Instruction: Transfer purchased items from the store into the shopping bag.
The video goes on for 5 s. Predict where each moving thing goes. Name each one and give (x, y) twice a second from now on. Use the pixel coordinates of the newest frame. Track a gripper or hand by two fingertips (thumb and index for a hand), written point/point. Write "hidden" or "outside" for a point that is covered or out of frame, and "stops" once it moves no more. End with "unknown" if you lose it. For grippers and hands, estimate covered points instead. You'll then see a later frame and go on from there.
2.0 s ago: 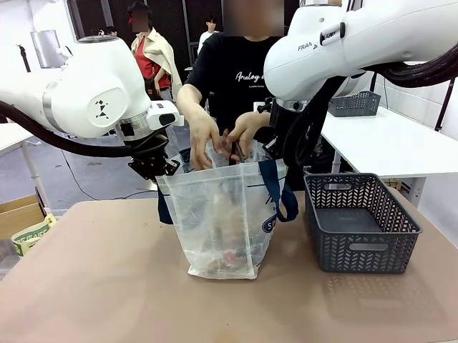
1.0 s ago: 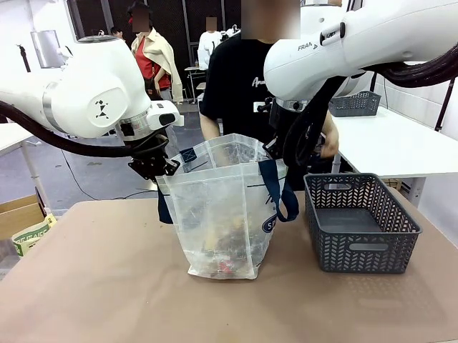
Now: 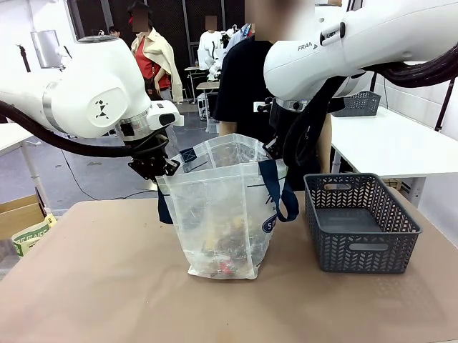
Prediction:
translucent shopping bag with navy handles: (223, 209) (223, 209) (223, 209) (223, 209) (224, 207) (226, 212) (226, 213) (227, 215) (229, 217) (230, 220) (230, 222)
dark gray plastic basket: (359, 224) (359, 224) (360, 217) (363, 183) (367, 146) (376, 134) (390, 132) (401, 131) (406, 133) stops
hand on the left: outside outside outside (233, 154)/(230, 165) (314, 128)/(319, 148) (352, 125)/(361, 137) (374, 126)/(384, 134) (389, 127)/(399, 134) (393, 127)/(403, 135) (357, 153)/(361, 162) (311, 186)/(308, 195)
hand on the right: (322, 179)/(327, 189) (314, 179)/(317, 189) (323, 168)/(336, 178) (322, 146)/(336, 158) (320, 121)/(334, 128) (324, 116)/(340, 120) (341, 117)/(355, 120) (354, 120)/(367, 125) (358, 127)/(371, 135) outside outside
robot's left gripper: (166, 191)/(165, 191) (166, 191)/(165, 191) (166, 191)/(165, 191) (166, 191)/(165, 191) (173, 188)/(172, 188) (187, 183)/(186, 183) (193, 184)/(193, 183) (198, 182)/(198, 181) (204, 184)/(203, 184) (216, 185)/(215, 185) (218, 186)/(217, 186)
robot's right gripper: (281, 175)/(281, 175) (281, 175)/(281, 175) (281, 175)/(281, 175) (281, 175)/(281, 175) (273, 176)/(272, 176) (251, 175)/(251, 175) (246, 175)/(246, 175) (248, 175)/(247, 175) (244, 174)/(244, 174) (239, 173)/(239, 173) (235, 174)/(235, 174)

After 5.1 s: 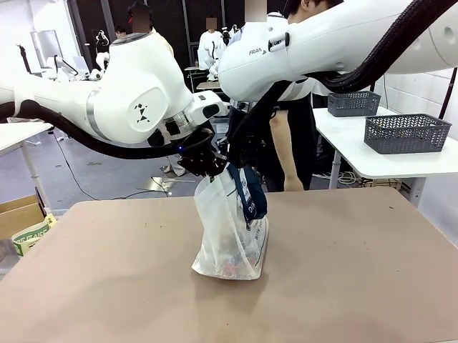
dark gray plastic basket: (354, 104) (354, 104) (354, 104) (353, 105) (352, 108) (351, 111) (364, 117) (377, 119) stops
hand on the left: (301, 193)/(297, 202) (301, 193)/(297, 202) (303, 193)/(298, 202) (305, 192)/(300, 201) (306, 190)/(303, 200) (308, 189)/(305, 199) (308, 189)/(304, 199) (303, 191)/(298, 200) (303, 191)/(299, 200) (311, 189)/(307, 198) (312, 189)/(308, 199)
hand on the right: outside outside outside outside outside (341, 103)/(348, 105) (351, 106)/(358, 109) (364, 107)/(372, 111) (341, 113)/(348, 117) outside outside
robot's left gripper: (218, 186)/(218, 186) (221, 186)/(216, 186) (236, 186)/(216, 185) (242, 178)/(213, 178) (244, 176)/(214, 175) (244, 170)/(214, 171) (246, 166)/(217, 168) (242, 171)/(213, 172) (233, 178)/(209, 177) (226, 180)/(215, 179) (222, 180)/(221, 180)

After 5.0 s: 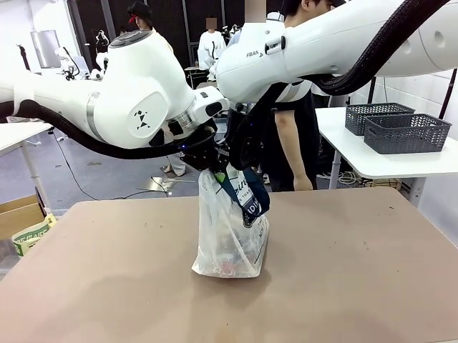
translucent shopping bag with navy handles: (232, 222) (232, 222) (233, 218) (233, 216) (233, 215) (233, 215) (233, 215) (233, 215) (233, 215) (217, 207) (195, 176)
small dark store item: (230, 244) (230, 244) (230, 244) (230, 244) (230, 244) (230, 244) (230, 244) (230, 244) (230, 244) (210, 242) hidden
hand on the left: (312, 189)/(308, 199) (313, 189)/(308, 199) (298, 188)/(295, 197) (276, 183)/(276, 192) (265, 177)/(267, 186) (263, 172)/(264, 181) (263, 171)/(264, 180) (263, 173)/(264, 182) (262, 177)/(266, 186) (263, 179)/(267, 189) (264, 181)/(268, 190)
robot's left gripper: (222, 180)/(221, 180) (222, 179)/(221, 179) (222, 180)/(221, 179) (222, 179)/(221, 179) (222, 180)/(221, 179) (222, 180)/(221, 179) (222, 180)/(221, 179) (222, 180)/(221, 180) (222, 180)/(221, 180) (211, 166)/(210, 166) (185, 136)/(183, 136)
robot's right gripper: (233, 175)/(233, 175) (233, 175)/(233, 175) (239, 166)/(226, 166) (258, 151)/(230, 149) (297, 142)/(271, 141) (326, 154)/(311, 160) (344, 149)/(339, 160) stops

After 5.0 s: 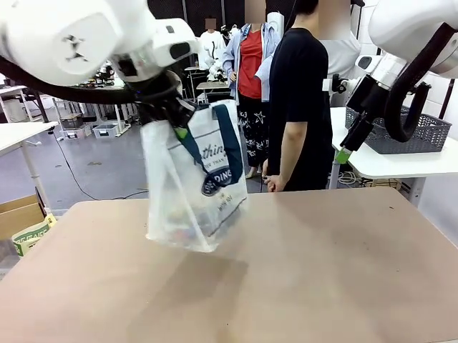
translucent shopping bag with navy handles: (195, 176) (130, 168) (80, 164) (90, 176) (98, 188) (66, 192) (34, 196) (34, 203) (41, 210) (42, 211) (44, 219)
robot's left gripper: (185, 136)/(183, 136) (117, 123)/(115, 123) (61, 124)/(60, 123) (72, 136)/(71, 135) (97, 136)/(96, 136) (66, 116)/(65, 116) (16, 135)/(14, 136) (26, 161)/(24, 161) (31, 166)/(30, 166) (29, 168)/(28, 168) (29, 184)/(26, 184)

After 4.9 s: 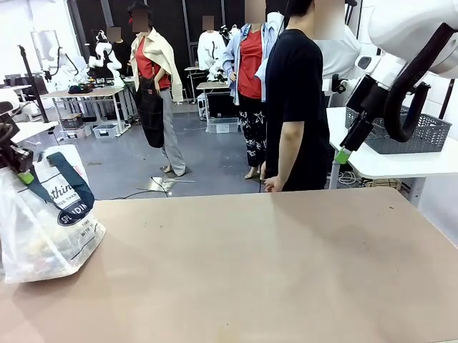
robot's left gripper: (29, 181)/(27, 181) (31, 183)/(19, 182) (36, 175)/(10, 172) (37, 175)/(7, 171) (49, 176)/(22, 169) (73, 190)/(61, 176) (96, 186)/(98, 169) (107, 189)/(109, 172) (128, 202)/(137, 181) (137, 183)/(144, 160) (141, 173)/(144, 151)

